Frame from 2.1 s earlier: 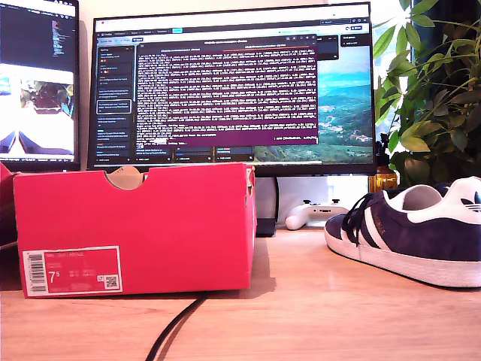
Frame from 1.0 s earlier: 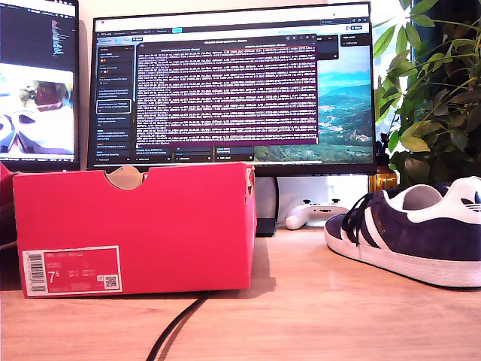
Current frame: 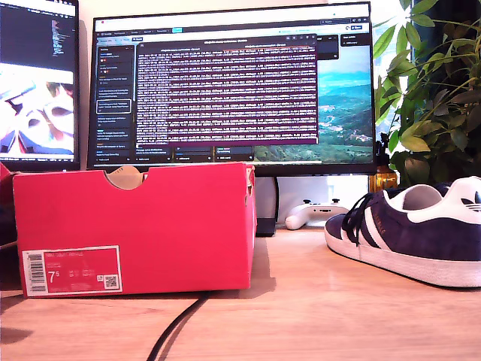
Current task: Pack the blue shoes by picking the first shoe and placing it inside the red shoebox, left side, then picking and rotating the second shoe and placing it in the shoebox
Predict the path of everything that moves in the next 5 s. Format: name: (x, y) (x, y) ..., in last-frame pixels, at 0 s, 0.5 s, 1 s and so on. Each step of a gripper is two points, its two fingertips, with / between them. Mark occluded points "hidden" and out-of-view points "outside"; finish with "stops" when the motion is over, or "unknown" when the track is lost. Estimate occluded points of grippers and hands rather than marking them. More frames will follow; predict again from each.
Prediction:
navy sneaker with white stripes: (417, 233) (417, 233) (417, 233) (417, 233) (417, 233) (414, 225) (409, 210) (370, 171) (298, 105) (240, 77) (188, 109)
right gripper: outside outside (418, 135)/(478, 128) (411, 184)/(467, 174) (406, 229)/(446, 219) (400, 229)/(425, 220) (388, 214)/(406, 207) (345, 158)/(363, 156) (271, 62)/(295, 69) (208, 32)/(234, 39) (156, 70)/(180, 77)

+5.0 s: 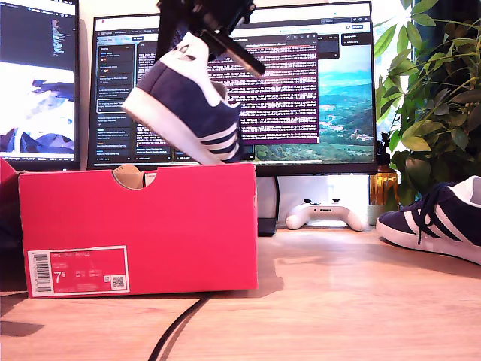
navy sneaker with white stripes: (188, 109) (168, 138) (149, 167) (144, 207) (135, 229) (124, 233) stops
right gripper: (156, 70)/(180, 77) (134, 105)/(161, 112) (111, 141)/(141, 147) (118, 180)/(144, 185) (98, 202)/(128, 208) (78, 158)/(125, 160) (136, 151)/(175, 153) (193, 145)/(226, 145) (244, 141)/(273, 141) (271, 148)/(308, 148) (316, 146)/(363, 143)

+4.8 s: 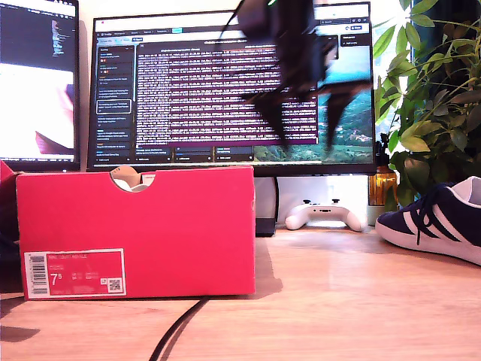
navy sneaker with white stripes: (443, 222) (443, 222) (443, 222) (443, 222) (443, 222) (443, 222) (439, 218) (424, 208) (391, 159) (316, 73) (241, 34)
right gripper: (286, 152)/(328, 152) (361, 137)/(415, 130) (444, 140)/(468, 125) outside outside outside outside outside (447, 135)/(460, 131) (377, 53)/(390, 51) (317, 19)/(329, 19)

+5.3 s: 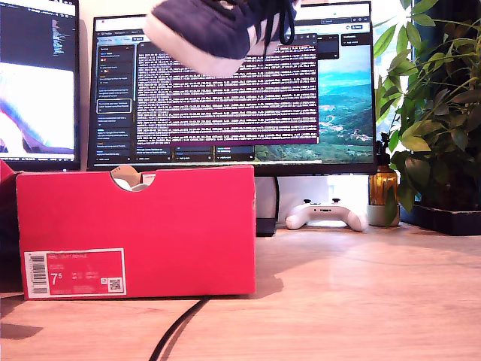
navy sneaker with white stripes: (219, 26) (201, 128) (201, 177) (201, 210) (200, 218) (200, 226) hidden hidden hidden hidden hidden
right gripper: outside (224, 96)/(232, 98) (218, 143)/(226, 145) (212, 174)/(221, 176) (206, 182)/(216, 183) (201, 190)/(212, 190) (208, 190)/(218, 190) (225, 186)/(230, 186) (262, 183)/(266, 183) (308, 174)/(312, 174) (351, 175)/(355, 175)

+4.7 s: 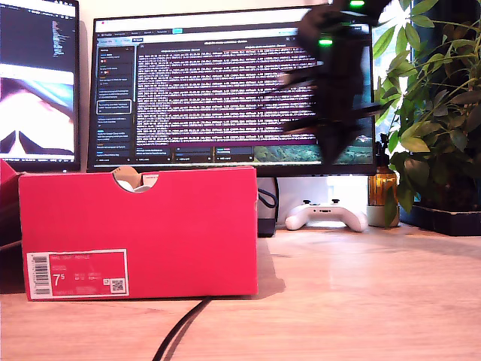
right gripper: (325, 169)/(330, 169) (368, 179)/(372, 179) (374, 140)/(378, 140) (385, 119)/(389, 119) (441, 75)/(446, 75) outside outside outside outside outside outside

